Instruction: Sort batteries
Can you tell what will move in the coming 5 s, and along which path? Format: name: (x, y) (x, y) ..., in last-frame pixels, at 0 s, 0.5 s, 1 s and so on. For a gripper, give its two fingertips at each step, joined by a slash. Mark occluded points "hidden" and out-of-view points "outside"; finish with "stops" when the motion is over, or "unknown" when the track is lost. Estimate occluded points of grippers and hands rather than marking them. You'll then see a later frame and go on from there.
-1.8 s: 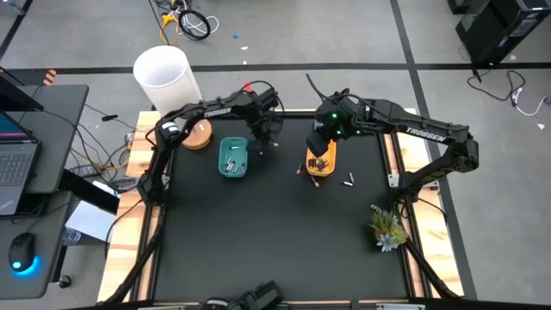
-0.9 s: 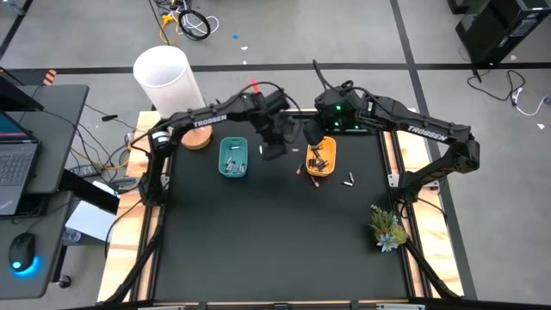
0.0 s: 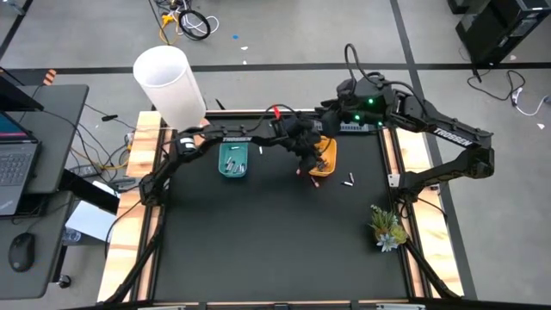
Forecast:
silver battery: (347, 183) (347, 183) hidden hidden hidden hidden hidden hidden hidden (253, 133) hidden
left gripper: (317, 157)/(321, 147) (299, 153)/(302, 145) (277, 159)/(279, 151) (255, 165)/(257, 157) (246, 165)/(248, 157) (238, 164)/(240, 155) (235, 164)/(237, 156) (232, 163)/(234, 155) (233, 161)/(234, 153) (240, 158)/(241, 149) (246, 153)/(246, 144)
right gripper: (316, 113)/(316, 104) (349, 153)/(345, 145) (347, 169)/(345, 161) (345, 185)/(344, 177) (345, 187)/(346, 179) (345, 186)/(346, 181) (332, 186)/(333, 182) (308, 186)/(308, 183) (280, 169)/(279, 165) (252, 135)/(252, 131) (247, 136)/(247, 132)

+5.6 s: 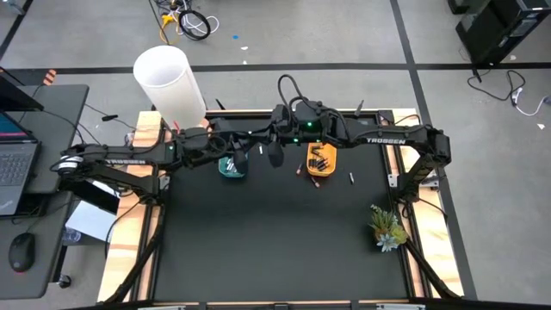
left gripper: (254, 147)/(253, 139) (247, 139)/(245, 130) (238, 147)/(238, 138) (235, 155)/(235, 146) (235, 154)/(235, 146) (241, 155)/(241, 147) (254, 153)/(258, 145) (262, 150)/(268, 144) (261, 150)/(268, 146) stops
right gripper: (241, 138)/(241, 133) (258, 128)/(259, 120) (276, 130)/(276, 121) (282, 137)/(281, 128) (276, 147)/(274, 139) (272, 147)/(269, 140) (295, 133)/(291, 126) (314, 131)/(309, 125) (315, 135)/(311, 127) (313, 133)/(309, 126) (311, 132)/(307, 125)

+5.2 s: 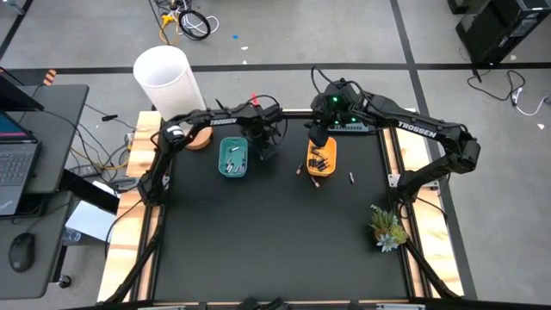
left gripper: (257, 153)/(265, 150) (258, 158)/(266, 156) (261, 162)/(269, 159) (264, 165)/(272, 162) (268, 168)/(276, 164) (270, 169)/(278, 164) (271, 169)/(279, 164) (271, 167)/(279, 162) (261, 165)/(268, 160) (239, 166)/(245, 159) (220, 164)/(225, 157)
right gripper: (310, 132)/(307, 124) (310, 132)/(307, 124) (309, 132)/(306, 124) (308, 133)/(305, 125) (308, 133)/(304, 125) (307, 133)/(304, 126) (307, 133)/(304, 126) (310, 138)/(306, 130) (309, 148)/(305, 141) (297, 158)/(293, 151) (283, 168)/(279, 162)

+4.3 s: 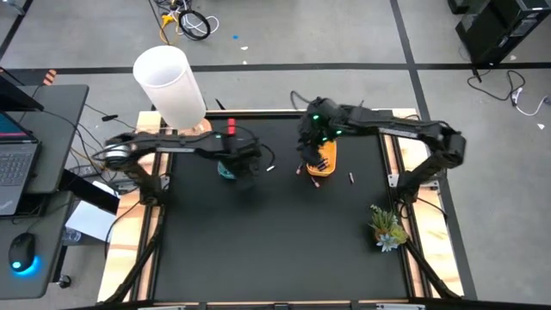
left gripper: (247, 166)/(253, 159) (228, 165)/(233, 157) (220, 165)/(225, 158) (220, 166)/(225, 158) (220, 166)/(225, 158) (220, 166)/(225, 158) (220, 166)/(225, 158) (220, 166)/(225, 158) (221, 166)/(225, 158) (226, 164)/(231, 157) (248, 156)/(254, 149)
right gripper: (303, 154)/(299, 147) (289, 164)/(285, 158) (280, 169)/(276, 163) (277, 170)/(273, 164) (275, 170)/(272, 165) (274, 170)/(271, 166) (272, 167)/(270, 163) (271, 149)/(268, 145) (270, 133)/(267, 130) (274, 125)/(269, 120) (293, 101)/(287, 95)

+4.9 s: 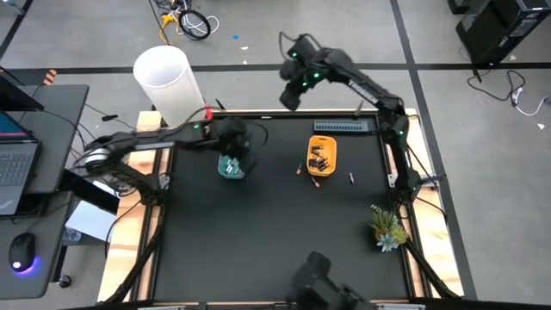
left gripper: (244, 159)/(251, 152) (260, 143)/(267, 137) (267, 131)/(274, 126) (265, 129)/(272, 124) (265, 128)/(272, 123) (266, 129)/(272, 124) (266, 129)/(272, 125) (268, 130)/(274, 126) stops
right gripper: (290, 101)/(284, 96) (304, 100)/(298, 95) (310, 101)/(304, 96) (308, 101)/(302, 96) (307, 101)/(300, 96) stops

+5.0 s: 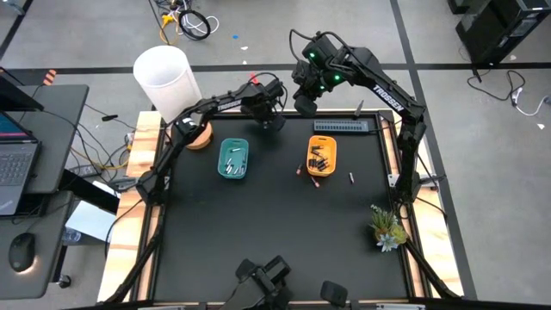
silver battery: hidden hidden hidden (282, 138) hidden hidden hidden hidden (296, 152) (298, 154) hidden
left gripper: (271, 131)/(276, 127) (271, 132)/(277, 127) (272, 133)/(278, 128) (272, 133)/(278, 128) (290, 148)/(296, 143) (291, 149)/(297, 144) (291, 143)/(297, 137) (292, 137)/(296, 131) (286, 132)/(290, 125) (255, 130)/(258, 122) (231, 148)/(234, 140)
right gripper: (303, 103)/(297, 98) (303, 103)/(297, 98) (302, 103)/(296, 98) (302, 103)/(296, 98) (305, 106)/(299, 101) (302, 108)/(296, 102) (318, 97)/(315, 92) (334, 87)/(334, 81) (342, 83)/(344, 76) (314, 101)/(316, 93) (305, 137)/(303, 130)

